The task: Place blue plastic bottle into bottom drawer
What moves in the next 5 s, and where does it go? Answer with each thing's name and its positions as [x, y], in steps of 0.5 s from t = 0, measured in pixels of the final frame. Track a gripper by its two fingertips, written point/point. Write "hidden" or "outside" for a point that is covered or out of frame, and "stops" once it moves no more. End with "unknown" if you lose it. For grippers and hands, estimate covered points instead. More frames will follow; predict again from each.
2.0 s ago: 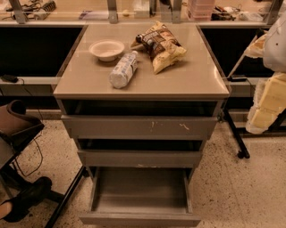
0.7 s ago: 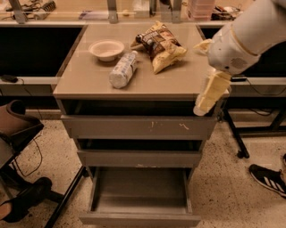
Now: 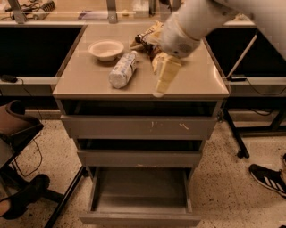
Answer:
robot gripper with yellow fingers: [158, 95]/[146, 39] [155, 96]/[146, 39] [149, 85]/[140, 31] [137, 72]/[123, 20] [131, 67]/[113, 16] [128, 66]/[107, 16] [121, 73]/[95, 20] [128, 78]/[102, 29] [130, 84]/[106, 35] [129, 83]/[104, 36] [128, 84]/[101, 38]

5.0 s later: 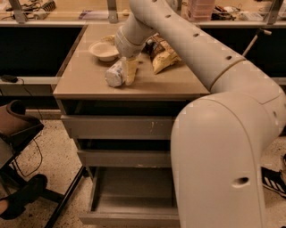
clear plastic bottle with blue and white label: [122, 70] [122, 70] [121, 70] [119, 67] [121, 58] [125, 46] [130, 28] [153, 62] [170, 99] [172, 110] [175, 140]
robot gripper with yellow fingers: [128, 84]/[101, 38] [126, 86]/[98, 44] [126, 86]/[99, 46] [117, 80]/[101, 56] [116, 71]/[105, 50] [118, 60]/[108, 34] [120, 45]/[110, 16] [139, 77]/[135, 46] [153, 112]/[155, 82] [156, 121]/[158, 93] [163, 149]/[165, 125]

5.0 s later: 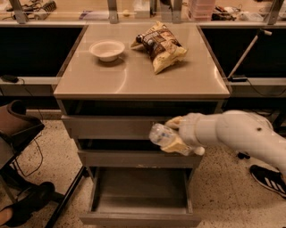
clear plastic bottle with blue and white label: [175, 140] [190, 158] [187, 163] [185, 172] [183, 179] [180, 182] [169, 194] [160, 201] [155, 203] [155, 201] [143, 201]
robot gripper with yellow fingers: [163, 149]/[165, 125] [178, 165]/[182, 144] [176, 170]/[180, 149] [175, 178]/[178, 159] [175, 184]/[178, 165] [171, 188]/[174, 169] [162, 200]/[162, 182] [154, 207]/[153, 189] [150, 210]/[148, 191] [149, 207]/[149, 189] [152, 210]/[150, 182]

